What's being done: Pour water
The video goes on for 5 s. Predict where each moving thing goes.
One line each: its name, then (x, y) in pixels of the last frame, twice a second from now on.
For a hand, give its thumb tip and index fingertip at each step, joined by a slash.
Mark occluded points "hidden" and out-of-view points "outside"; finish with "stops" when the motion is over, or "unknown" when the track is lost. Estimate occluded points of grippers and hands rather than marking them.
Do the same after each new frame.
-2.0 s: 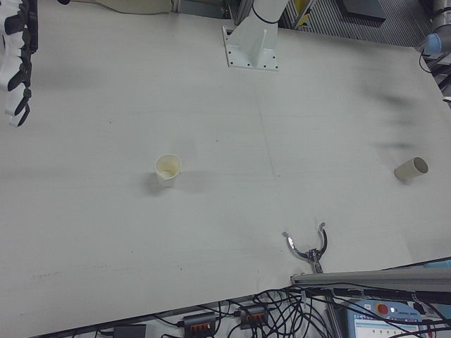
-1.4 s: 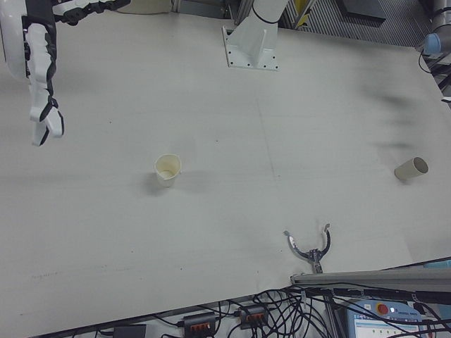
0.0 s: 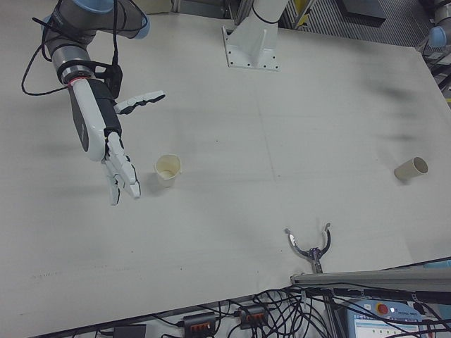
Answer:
left robot hand: (164, 94)/(137, 196) (170, 111)/(146, 198) (176, 128)/(155, 201) (180, 138)/(161, 202) (182, 142)/(164, 201) (184, 146)/(167, 201) (186, 149)/(171, 203) (185, 149)/(170, 205) (182, 149)/(165, 206) (179, 154)/(173, 193) (178, 157)/(178, 181)

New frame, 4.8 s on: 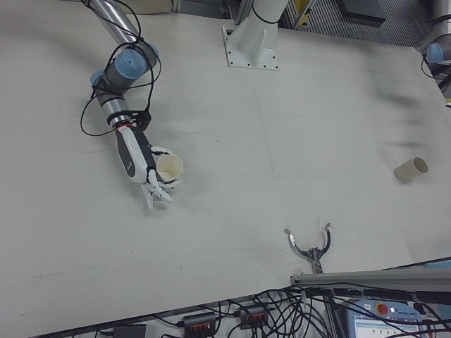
white paper cup: (169, 170) (171, 167) (170, 159) (169, 154) (168, 152) (166, 149) (167, 148) (167, 148) (167, 148) (165, 148) (163, 147)
left robot hand: (176, 158)/(179, 182) (182, 155)/(176, 179) (183, 147)/(176, 175) (182, 141)/(175, 171) (180, 138)/(174, 169) (178, 134)/(173, 167) (179, 134)/(172, 167) (179, 134)/(173, 167) (178, 133)/(173, 167) (177, 133)/(172, 167) (175, 133)/(169, 167)
right robot hand: (446, 106)/(450, 139) (446, 106)/(450, 139) (443, 107)/(450, 141) (440, 112)/(450, 148) (437, 121)/(450, 160) (435, 131)/(450, 172) (425, 141)/(450, 183) (417, 146)/(448, 187) (412, 149)/(443, 189) (407, 151)/(436, 190) (404, 152)/(428, 191)

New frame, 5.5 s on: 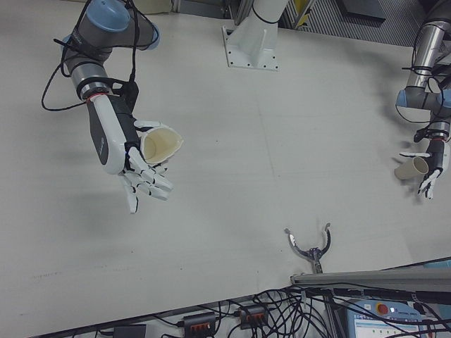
white paper cup: (160, 147) (159, 148) (159, 148) (159, 148) (160, 146) (162, 143) (185, 130) (208, 117) (231, 103) (250, 88) (263, 79)
beige cylindrical cup: (411, 168) (411, 168) (411, 168) (415, 166) (422, 162) (428, 158) (411, 153) (394, 148) (377, 142) (354, 133) (329, 123)
left robot hand: (172, 132)/(166, 168) (171, 133)/(166, 168) (170, 133)/(165, 169) (170, 132)/(165, 169) (170, 130)/(167, 168) (172, 128)/(169, 167) (193, 117)/(202, 159) (215, 106)/(235, 150) (236, 94)/(268, 141) (256, 81)/(294, 119) (270, 72)/(313, 103)
right robot hand: (400, 154)/(419, 191) (398, 156)/(414, 187) (395, 159)/(409, 183) (398, 160)/(410, 178) (405, 159)/(417, 172) (411, 157)/(422, 166) (394, 151)/(404, 160) (377, 145)/(386, 153) (360, 138)/(367, 147) (338, 129)/(343, 137) (314, 118)/(317, 127)

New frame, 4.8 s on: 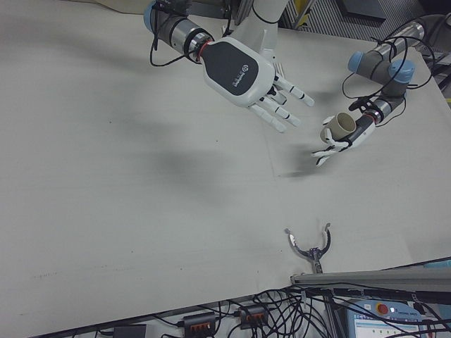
white paper cup: (263, 78) (264, 81) (264, 83) (264, 86) (263, 89) (257, 90) (251, 90) (232, 92) (192, 95) (188, 99) (183, 103)
beige cylindrical cup: (338, 127) (310, 115) (300, 112) (289, 109) (283, 108) (301, 121) (320, 134) (358, 148) (427, 161) (430, 161) (433, 160)
left robot hand: (270, 71)/(312, 104) (271, 73)/(314, 102) (272, 76)/(313, 106) (273, 79)/(313, 109) (272, 81)/(311, 113) (266, 81)/(305, 117) (259, 81)/(300, 121) (239, 81)/(275, 126) (198, 82)/(217, 134) (193, 85)/(210, 139) (188, 89)/(204, 143)
right robot hand: (323, 123)/(327, 130) (296, 109)/(296, 120) (284, 107)/(284, 118) (273, 104)/(272, 116) (267, 104)/(266, 116) (285, 117)/(286, 128) (304, 129)/(306, 139) (341, 144)/(346, 153) (408, 159)/(418, 169) (412, 159)/(423, 168) (417, 160)/(428, 168)

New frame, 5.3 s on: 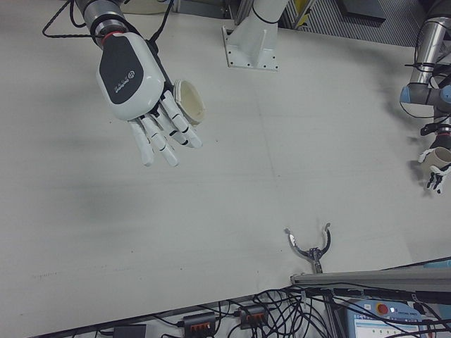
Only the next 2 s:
white paper cup: (180, 105) (182, 109) (171, 124) (153, 147) (142, 161)
beige cylindrical cup: (435, 160) (434, 160) (431, 161) (427, 162) (424, 162)
left robot hand: (185, 91)/(200, 145) (187, 96)/(201, 150) (181, 111)/(187, 162) (169, 133)/(165, 179) (162, 146)/(151, 189)
right robot hand: (419, 160)/(431, 168) (420, 148)/(428, 168) (425, 143)/(434, 170) (432, 140)/(445, 171) (437, 139)/(450, 173)

